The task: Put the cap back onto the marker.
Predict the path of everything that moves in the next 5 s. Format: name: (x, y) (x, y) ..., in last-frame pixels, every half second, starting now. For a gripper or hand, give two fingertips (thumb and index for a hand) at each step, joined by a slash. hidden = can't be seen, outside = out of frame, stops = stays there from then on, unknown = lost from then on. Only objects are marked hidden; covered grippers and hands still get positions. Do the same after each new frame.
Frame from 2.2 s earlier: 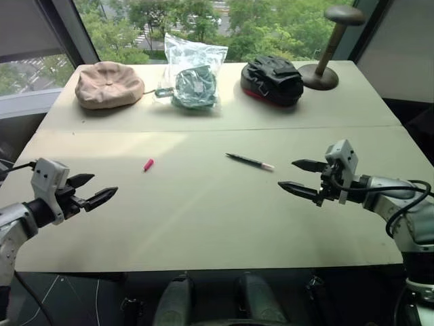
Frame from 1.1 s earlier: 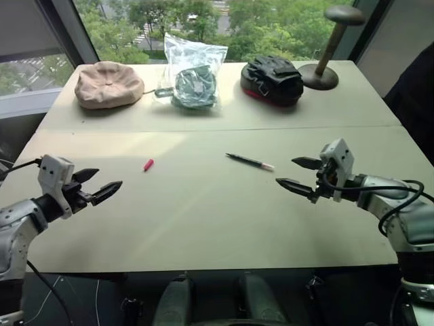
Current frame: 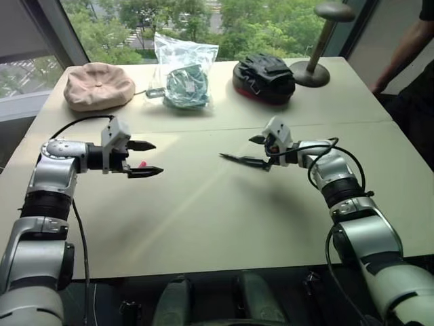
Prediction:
black marker: (244, 161) (244, 161) (244, 161) (237, 163) (228, 166) (223, 167) (224, 166) (226, 163) (229, 155) (224, 153) (221, 153)
pink marker cap: (141, 167) (141, 167) (141, 167) (142, 167) (143, 166) (143, 166) (144, 169) (147, 165) (162, 147) (184, 153) (189, 152)
coiled black cable: hidden hidden (389, 101) (397, 92) (402, 86) (403, 83) (399, 90) (396, 96) (397, 96) (395, 94) (394, 92)
left gripper: (156, 147)/(163, 170) (153, 150)/(162, 172) (151, 152)/(161, 174) (144, 155)/(158, 173) (137, 158)/(155, 171) (134, 159)/(154, 169) (141, 163)/(152, 170) (148, 162)/(152, 167) (165, 144)/(167, 150) (187, 150)/(189, 156) (191, 149)/(194, 156)
right gripper: (248, 140)/(237, 160) (242, 148)/(234, 161) (237, 156)/(235, 160) (231, 158)/(229, 163) (223, 162)/(221, 167) (219, 163)/(217, 169) (220, 162)/(218, 168) (221, 160)/(220, 165) (225, 152)/(223, 158) (220, 149)/(219, 156) (218, 149)/(216, 156)
human hand on the left: (375, 96)/(371, 95) (387, 96)/(382, 96) (401, 94)/(395, 94) (411, 83)/(405, 84) (418, 76)/(410, 78) (419, 74)/(411, 78) (414, 83)/(408, 86) (411, 89)/(406, 91) (412, 86)/(407, 87) stops

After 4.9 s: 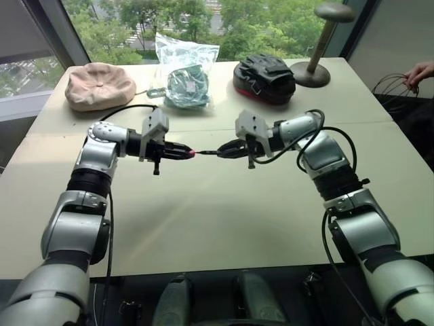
black marker: (222, 153) (220, 154) (220, 156) (225, 158) (228, 155) (229, 153) (230, 154) (231, 154) (227, 155) (224, 153) (259, 150)
pink marker cap: (189, 152) (193, 153) (198, 155) (202, 157) (206, 154) (207, 152) (210, 150) (214, 144) (210, 147) (208, 144) (244, 138)
coiled black cable: (395, 93) (397, 94) (399, 95) (397, 97) (398, 97) (398, 96) (399, 92) (402, 96) (401, 98) (401, 99) (405, 101)
left gripper: (191, 149)/(194, 156) (196, 150)/(198, 157) (201, 152)/(202, 158) (206, 154)/(207, 160) (209, 151)/(211, 157) (211, 149)/(213, 156) (215, 148)/(215, 154) (221, 143)/(220, 149) (217, 146)/(215, 151) (217, 147)/(214, 161) (202, 139)/(208, 158)
right gripper: (218, 149)/(217, 156) (218, 151)/(217, 157) (219, 153)/(218, 159) (223, 154)/(222, 160) (227, 152)/(226, 158) (228, 150)/(227, 156) (229, 151)/(228, 157) (229, 151)/(227, 157) (225, 152)/(222, 158) (222, 149)/(219, 156) (256, 146)/(253, 152)
human hand on the left: (412, 83)/(406, 84) (414, 85)/(408, 86) (416, 85)/(410, 87) (412, 85)/(406, 87) (411, 85)/(405, 87) (410, 85)/(403, 84) (412, 82)/(403, 78) (415, 87)/(406, 88) (415, 89)/(407, 88) (416, 90)/(408, 89) (420, 91)/(412, 90)

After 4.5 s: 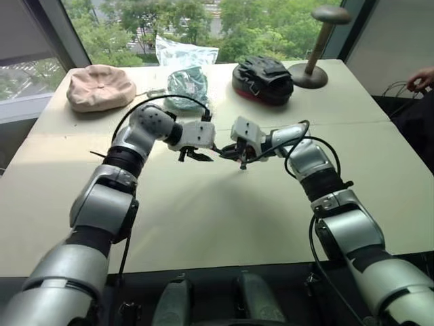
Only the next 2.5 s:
black marker: (224, 153) (259, 150) (290, 150) (303, 160) (309, 163) (310, 163)
pink marker cap: (208, 144) (244, 138) (276, 134) (288, 143) (291, 146) (292, 145)
coiled black cable: (401, 99) (405, 101) (410, 103) (412, 106) stops
left gripper: (217, 147)/(214, 161) (202, 139)/(208, 158) (186, 136)/(202, 156) (174, 148)/(197, 159) (164, 149)/(186, 162) (146, 144)/(167, 158)
right gripper: (222, 149)/(219, 156) (256, 146)/(253, 152) (287, 146)/(283, 151) (302, 155)/(291, 162) (303, 147)/(284, 159) (294, 132)/(277, 149)
human hand on the left: (416, 90)/(408, 89) (420, 91)/(412, 90) (425, 93)/(416, 92) (427, 96)/(419, 95) stops

